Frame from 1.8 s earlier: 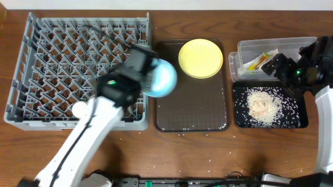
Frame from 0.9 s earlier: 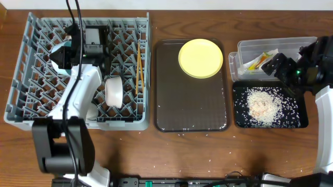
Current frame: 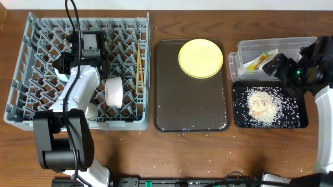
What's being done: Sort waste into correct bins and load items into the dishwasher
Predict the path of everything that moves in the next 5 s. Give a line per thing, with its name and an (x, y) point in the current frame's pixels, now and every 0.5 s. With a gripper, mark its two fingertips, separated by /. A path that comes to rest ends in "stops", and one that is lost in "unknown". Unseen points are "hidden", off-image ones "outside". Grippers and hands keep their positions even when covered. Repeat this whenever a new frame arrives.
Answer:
light blue bowl: (68, 66) (76, 64) (78, 68) (80, 71) (83, 74) (80, 75) (84, 76) hidden (93, 82) (94, 87) hidden
white bowl: (114, 92) (114, 92) (114, 92) (114, 92) (114, 92) (115, 92) (118, 91) (123, 90) stops
robot's left gripper: (55, 65)/(56, 65) (64, 62)/(65, 62) (59, 66)/(60, 66) (71, 63)/(76, 64) (76, 57)/(86, 58) (69, 60)/(77, 60) (85, 67)/(90, 67) (128, 86)/(129, 86) (92, 72)/(93, 71) (94, 83)/(95, 83) (111, 79)/(114, 78)
robot's right gripper: (264, 67)/(284, 85) (264, 67)/(284, 85) (264, 67)/(284, 85) (264, 67)/(284, 85) (263, 69)/(284, 86) (263, 69)/(283, 87) (263, 69)/(283, 87) (263, 69)/(283, 87) (263, 69)/(283, 87) (262, 70)/(282, 88) (257, 66)/(278, 82)

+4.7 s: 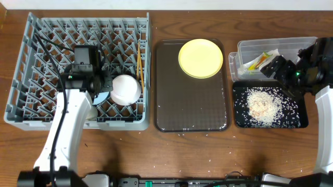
yellow plate: (200, 58) (200, 58) (200, 58) (196, 61) (186, 68) (178, 73) (181, 69) (167, 67) (130, 51) (110, 42) (115, 46)
robot's left gripper: (99, 82)/(100, 82) (123, 78)/(138, 77) (133, 89)/(149, 87) (124, 88)/(142, 87) (125, 82)/(144, 81) (144, 77)/(160, 77) (141, 78)/(158, 78) (151, 75)/(159, 76) (125, 65)/(128, 65) (99, 48)/(101, 48) (104, 51)/(107, 51)
robot's right gripper: (262, 70)/(282, 87) (232, 70)/(253, 76) (201, 73)/(215, 80) (207, 82)/(207, 82) (220, 60)/(220, 60) (197, 67)/(197, 67) (225, 58)/(225, 58) (197, 66)/(197, 66) (201, 64)/(221, 61) (205, 63)/(225, 61) (205, 63)/(225, 62)

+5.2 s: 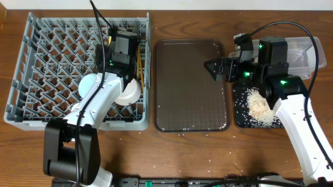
yellow plate: (117, 48) (119, 49) (122, 51) stops
robot's left gripper: (97, 50)/(111, 51) (97, 50)/(123, 50) (95, 76)/(127, 80) (84, 77)/(115, 74) (80, 103)/(106, 98) (89, 107)/(112, 103) (91, 108)/(114, 104) stops
robot's right gripper: (205, 64)/(225, 62) (210, 67)/(231, 66) (211, 66)/(233, 66) (211, 66)/(233, 66) (211, 66)/(233, 66) (211, 66)/(233, 66) (211, 66)/(233, 66) (216, 68)/(240, 66) (238, 102)/(268, 96) (237, 109)/(266, 104) (237, 109)/(266, 104)

